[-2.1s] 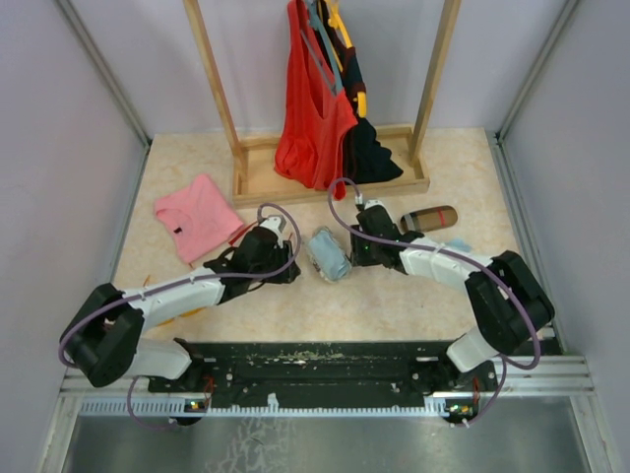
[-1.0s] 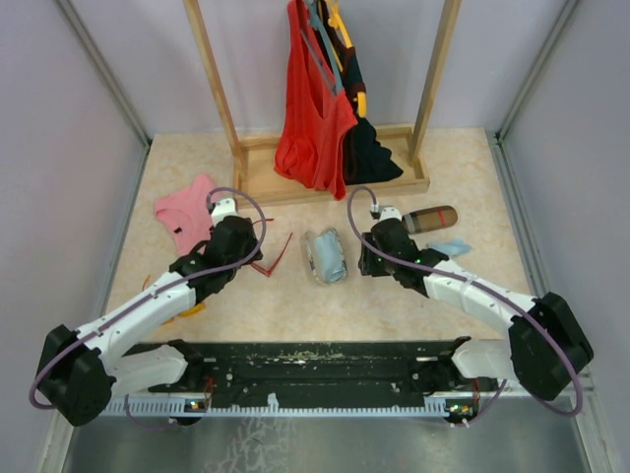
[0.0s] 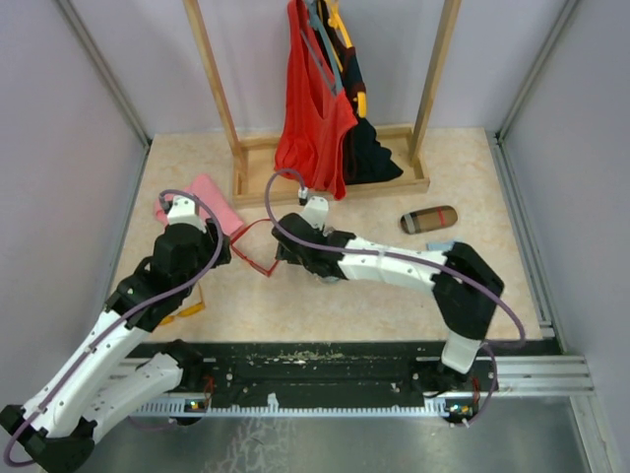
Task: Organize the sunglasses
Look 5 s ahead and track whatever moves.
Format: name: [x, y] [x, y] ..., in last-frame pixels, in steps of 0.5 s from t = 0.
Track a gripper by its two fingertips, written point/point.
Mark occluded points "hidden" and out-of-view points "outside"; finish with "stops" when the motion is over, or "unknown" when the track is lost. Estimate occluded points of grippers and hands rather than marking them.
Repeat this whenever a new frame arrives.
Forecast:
red sunglasses: [259, 246] [259, 246] [259, 247] [258, 254] [260, 273] [275, 283] [283, 292] [285, 297] stops
robot's left gripper: [206, 241]/[228, 238] [206, 247]/[228, 245] [206, 247]/[229, 246] [206, 247]/[229, 246] [206, 247]/[228, 246] [190, 245]/[212, 242] stops
robot's right gripper: [281, 248]/[298, 250] [274, 259]/[291, 263] [275, 263]/[286, 265] [277, 264]/[279, 264] [283, 265]/[284, 265] [293, 267]/[293, 267] [294, 273]/[295, 270] [279, 267]/[284, 257] [294, 269]/[310, 266] [298, 290]/[312, 291] [299, 295]/[310, 296]

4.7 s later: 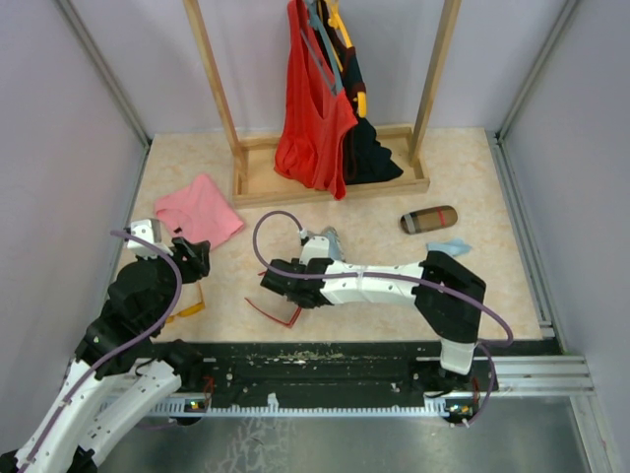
red sunglasses: [285, 297] [285, 297] [285, 297] [281, 300] [276, 298] [277, 298] [281, 289] [324, 256] [359, 237] stops
robot's left gripper: [186, 245]/[207, 242] [186, 245]/[208, 242] [186, 245]/[208, 242] [187, 245]/[209, 242] [187, 245]/[209, 242] [187, 245]/[209, 242] [188, 245]/[210, 242] [213, 237]/[230, 239] [283, 266]/[295, 272] [324, 265]/[337, 272] [336, 247]/[352, 254]
robot's right gripper: [299, 291]/[312, 293] [299, 296]/[309, 297] [300, 299]/[305, 299] [301, 298]/[303, 298] [293, 295]/[298, 294] [295, 296]/[297, 296] [297, 290]/[298, 290] [347, 247]/[348, 247] [383, 235]/[384, 236] [383, 237]/[383, 237] [375, 240]/[376, 240]

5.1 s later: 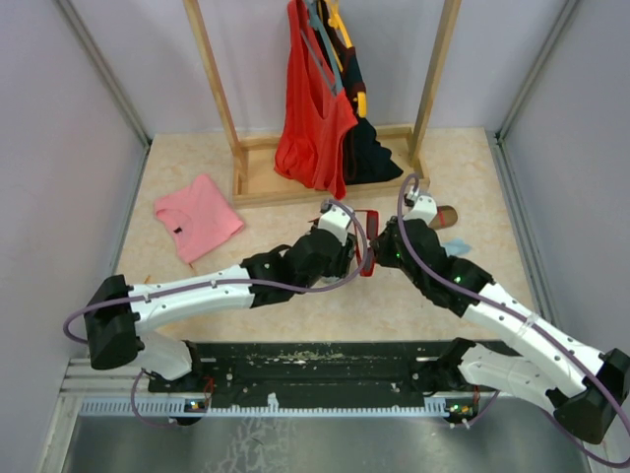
red sunglasses: [360, 240] [361, 246] [369, 249] [366, 248] [354, 244] [348, 242] [348, 238] [349, 234] [349, 233] [358, 234] [338, 244]
robot's left gripper: [338, 245]/[354, 252] [343, 242]/[359, 250] [327, 242]/[343, 251] [294, 205]/[313, 210] [302, 211]/[320, 217] [304, 216]/[321, 221] [307, 225]/[323, 230] [320, 236]/[335, 242] [329, 236]/[344, 242] [307, 232]/[324, 237] [277, 240]/[294, 240]
robot's right gripper: [373, 241]/[374, 241] [370, 245]/[371, 245] [380, 250]/[381, 250] [379, 248]/[380, 248] [364, 240]/[365, 240] [362, 239]/[363, 238] [362, 231]/[363, 231] [356, 229]/[357, 229] [353, 230]/[353, 229] [360, 230]/[361, 230] [338, 232]/[339, 231]

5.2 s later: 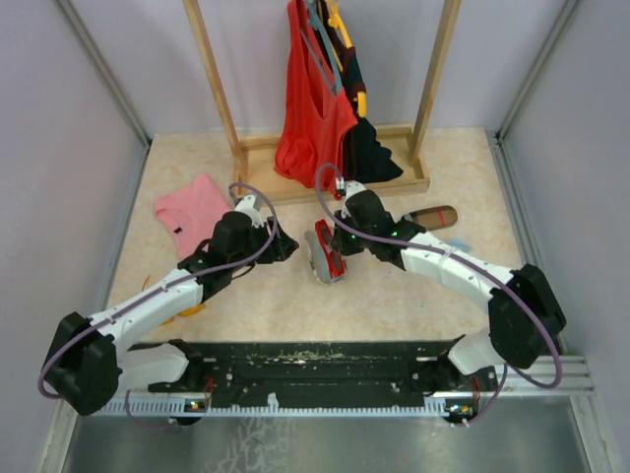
red sunglasses: [330, 248] [321, 246] [322, 251] [326, 251] [330, 253] [336, 254] [342, 257] stops
grey patterned glasses case: [326, 256] [326, 256] [326, 256] [326, 256] [328, 256] [333, 256] [339, 256] stops
robot's left gripper: [281, 245]/[297, 244] [287, 249]/[303, 246] [289, 252]/[305, 249] [290, 253]/[306, 250] [293, 253]/[309, 250] [295, 249]/[314, 246] [304, 250]/[324, 246] [310, 249]/[329, 246] [317, 251]/[333, 249] [321, 250]/[335, 248] [326, 249]/[337, 248]
robot's right gripper: [332, 244]/[332, 244] [323, 242]/[323, 242] [324, 248]/[325, 248] [328, 245]/[329, 245] [332, 251]/[332, 251] [337, 250]/[338, 250] [343, 254]/[348, 254] [345, 250]/[352, 249] [351, 252]/[357, 252] [360, 251]/[364, 251] [357, 259]/[360, 259]

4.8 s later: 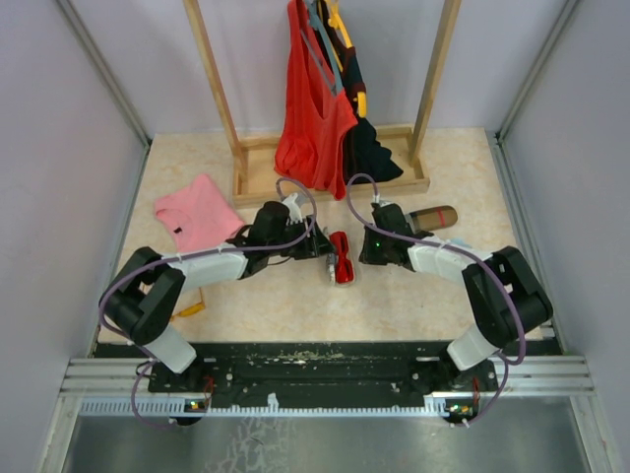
grey patterned glasses case: [340, 257] [340, 257] [340, 256] [341, 255] [341, 255] [341, 256] [341, 257] [341, 257] [341, 257] [330, 247] [301, 242]
robot's left gripper: [324, 250]/[336, 249] [330, 250]/[338, 250] [332, 250]/[339, 249] [333, 247]/[340, 246] [336, 246]/[343, 246] [340, 256]/[347, 255] [325, 247]/[335, 248] [279, 206]/[307, 209] [269, 193]/[296, 193] [259, 190]/[283, 191] [258, 188]/[280, 191]
robot's right gripper: [360, 258]/[363, 259] [355, 260]/[357, 260] [355, 259]/[357, 259] [354, 261]/[356, 261] [354, 261]/[356, 261] [353, 261]/[355, 261] [359, 254]/[363, 255] [362, 258]/[375, 260] [348, 264]/[361, 269] [334, 247]/[345, 251] [307, 238]/[316, 240]

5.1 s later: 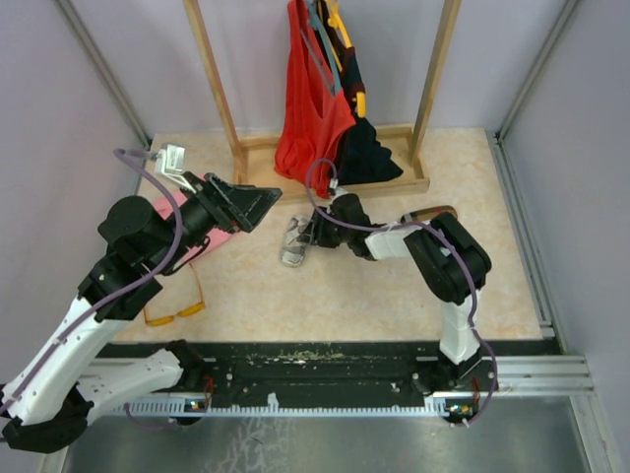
grey patterned glasses case: [296, 241] [283, 245] stops
brown plaid glasses case: [429, 219] [429, 219] [429, 219] [429, 219] [429, 219] [431, 219] [427, 222] [359, 239] [349, 277] [352, 283] [352, 283]
robot's left gripper: [257, 187]/[279, 190] [247, 186]/[268, 190] [238, 183]/[260, 188] [229, 180]/[252, 184] [229, 177]/[253, 182] [230, 176]/[255, 180] [229, 187]/[256, 191] [223, 231]/[252, 229] [211, 197]/[233, 197] stops
robot's right gripper: [299, 240]/[308, 241] [292, 246]/[305, 247] [386, 208]/[406, 221] [420, 207]/[440, 224] [421, 207]/[441, 225] [422, 215]/[441, 231] [417, 221]/[434, 232] [348, 240]/[368, 236] [338, 284]/[356, 274] stops

